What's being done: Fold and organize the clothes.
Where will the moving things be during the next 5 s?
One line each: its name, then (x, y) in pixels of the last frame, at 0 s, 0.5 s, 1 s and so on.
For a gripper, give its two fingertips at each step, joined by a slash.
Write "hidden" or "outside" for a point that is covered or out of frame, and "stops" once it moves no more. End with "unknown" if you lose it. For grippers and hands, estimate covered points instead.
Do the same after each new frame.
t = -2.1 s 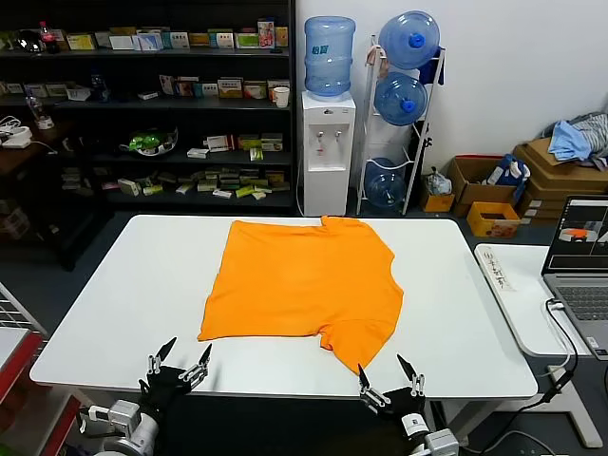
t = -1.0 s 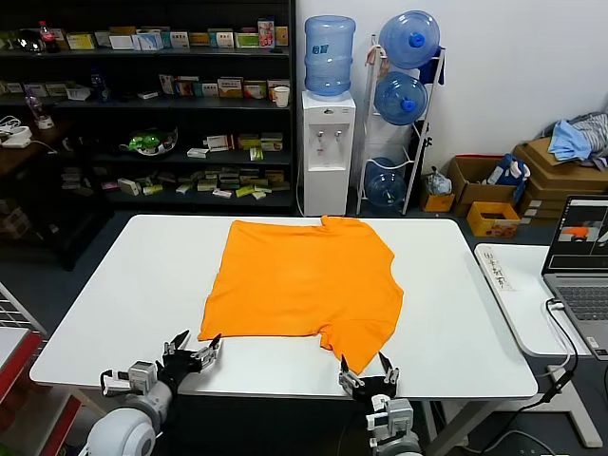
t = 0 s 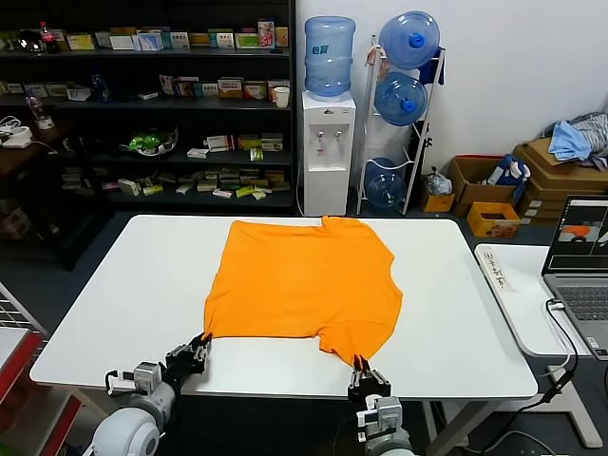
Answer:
orange T-shirt: (311, 284) (309, 287) (312, 301) (313, 294) stops
robot's left gripper: (212, 331)/(217, 332) (208, 328)/(210, 328) (204, 338)/(206, 339) (218, 300)/(220, 300) (221, 280)/(229, 282) (203, 289)/(230, 298) (205, 312)/(236, 320) (201, 315)/(232, 322) (201, 310)/(232, 317) (206, 308)/(233, 314) (214, 312)/(226, 315)
robot's right gripper: (359, 361)/(356, 362) (375, 364)/(372, 365) (396, 362)/(393, 362) (387, 311)/(384, 311) (380, 288)/(370, 289) (415, 298)/(383, 300) (427, 332)/(391, 335) (421, 344)/(385, 347) (418, 347)/(383, 348) (415, 348)/(380, 349) (404, 348)/(386, 348)

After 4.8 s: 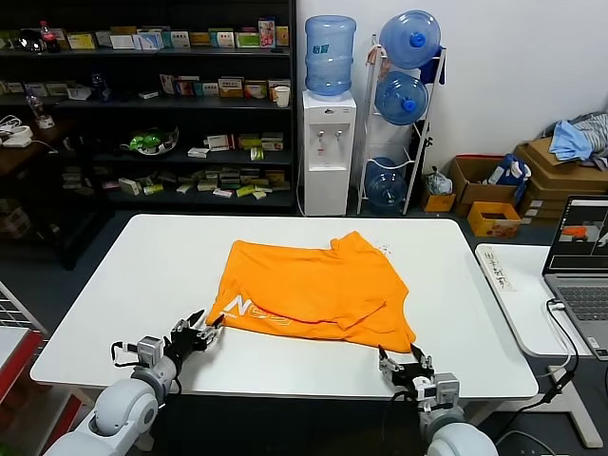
orange T-shirt: (313, 291) (313, 291) (311, 291) (308, 302) (309, 318) (309, 322) stops
robot's left gripper: (210, 309)/(229, 314) (218, 315)/(221, 316) (212, 315)/(214, 315) (203, 318)/(205, 318) (200, 344)/(202, 345) (183, 320)/(204, 325) (195, 263)/(225, 266) (207, 256)/(235, 257) (214, 254)/(241, 256) (218, 258)/(244, 260) (226, 265)/(237, 266)
robot's right gripper: (408, 348)/(382, 349) (399, 347)/(394, 347) (411, 346)/(408, 346) (420, 360)/(417, 360) (427, 374)/(423, 374) (443, 330)/(415, 332) (406, 244)/(374, 241) (372, 250)/(343, 249) (365, 256)/(336, 255) (367, 259)/(338, 259) (360, 258)/(342, 258)

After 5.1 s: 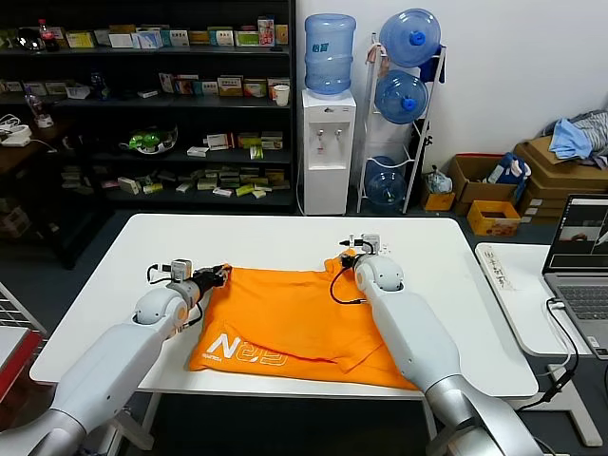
orange T-shirt: (307, 325) (306, 323) (303, 324) (302, 329) (302, 336) (303, 340) (304, 342) (305, 343) (305, 343) (305, 343) (286, 339)
robot's left gripper: (229, 263)/(236, 264) (229, 260)/(231, 260) (219, 256)/(220, 256) (219, 265)/(220, 266) (212, 282)/(214, 283) (205, 302)/(215, 305) (189, 317)/(218, 324) (195, 320)/(226, 323) (209, 326)/(225, 328) (215, 327)/(218, 327) (193, 310)/(195, 310)
robot's right gripper: (358, 258)/(344, 257) (354, 255)/(352, 255) (364, 257)/(362, 257) (377, 282)/(374, 282) (387, 306)/(384, 307) (402, 321)/(389, 322) (429, 322)/(392, 324) (436, 324)/(396, 325) (438, 322)/(399, 323) (438, 320)/(399, 321) (433, 318)/(394, 318)

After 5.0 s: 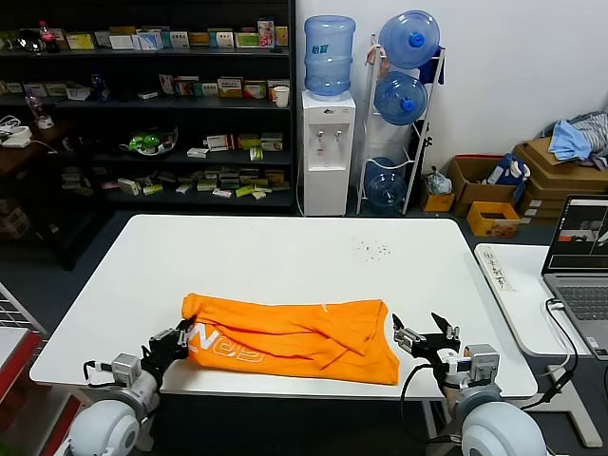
orange T-shirt: (292, 339) (213, 331) (214, 331) (215, 331) (219, 331) stops
robot's left gripper: (196, 311)/(199, 312) (115, 297)/(118, 297) (117, 295)/(119, 296) (201, 303)/(203, 303) (237, 299)/(239, 299) (240, 294)/(258, 295) (191, 299)/(223, 302) (159, 312)/(190, 316) (161, 311)/(191, 316) (169, 317)/(195, 322) (180, 322)/(189, 324)

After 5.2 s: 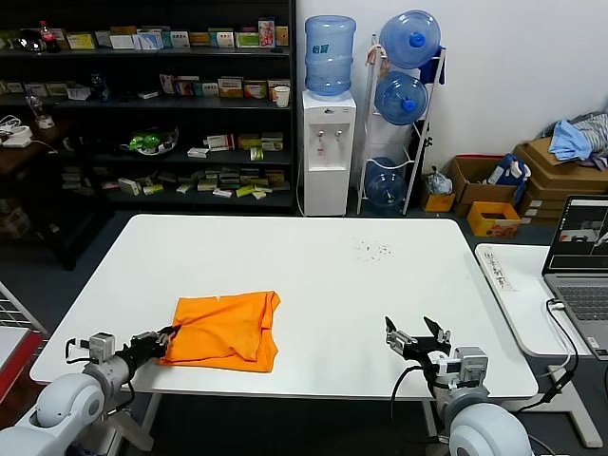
orange T-shirt: (221, 332) (224, 330) (173, 315) (133, 306) (174, 309) (246, 314) (280, 314) (291, 316) (297, 320) (303, 323) (303, 323)
robot's left gripper: (183, 323)/(187, 323) (188, 309)/(190, 309) (147, 282)/(149, 283) (94, 268)/(97, 268) (188, 285)/(191, 286) (298, 298)/(300, 298) (325, 291)/(327, 290) (325, 290)/(334, 289) (232, 272)/(259, 273) (160, 305)/(197, 309) (140, 321)/(181, 327)
robot's right gripper: (426, 322)/(388, 321) (426, 321)/(388, 320) (422, 319)/(385, 318) (421, 318)/(383, 318) (425, 323)/(387, 322) (432, 331)/(393, 327) (433, 332)/(395, 328) (438, 322)/(400, 319) (472, 288)/(430, 289) (491, 305)/(445, 310) (500, 311)/(451, 316)

